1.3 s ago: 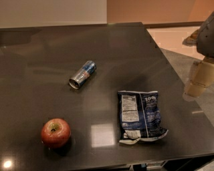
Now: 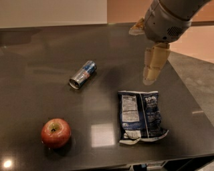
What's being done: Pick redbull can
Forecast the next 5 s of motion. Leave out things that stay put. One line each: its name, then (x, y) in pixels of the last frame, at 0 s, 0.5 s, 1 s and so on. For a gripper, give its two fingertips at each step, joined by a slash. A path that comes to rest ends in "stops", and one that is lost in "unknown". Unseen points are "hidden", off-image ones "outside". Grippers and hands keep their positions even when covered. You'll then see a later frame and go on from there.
silver and blue Red Bull can: (83, 75) (83, 75) (83, 75) (83, 75) (83, 75) (83, 75) (83, 75) (87, 74) (91, 69) (92, 60) (92, 52)
robot gripper: (130, 33)/(148, 83) (107, 37)/(130, 80) (84, 42)/(112, 78) (73, 51)/(104, 80) (67, 57)/(101, 81) (67, 65)/(98, 83) (74, 74)/(90, 83) (78, 73)/(91, 80) (81, 67)/(93, 73) (83, 58)/(95, 64) (84, 49)/(96, 55)

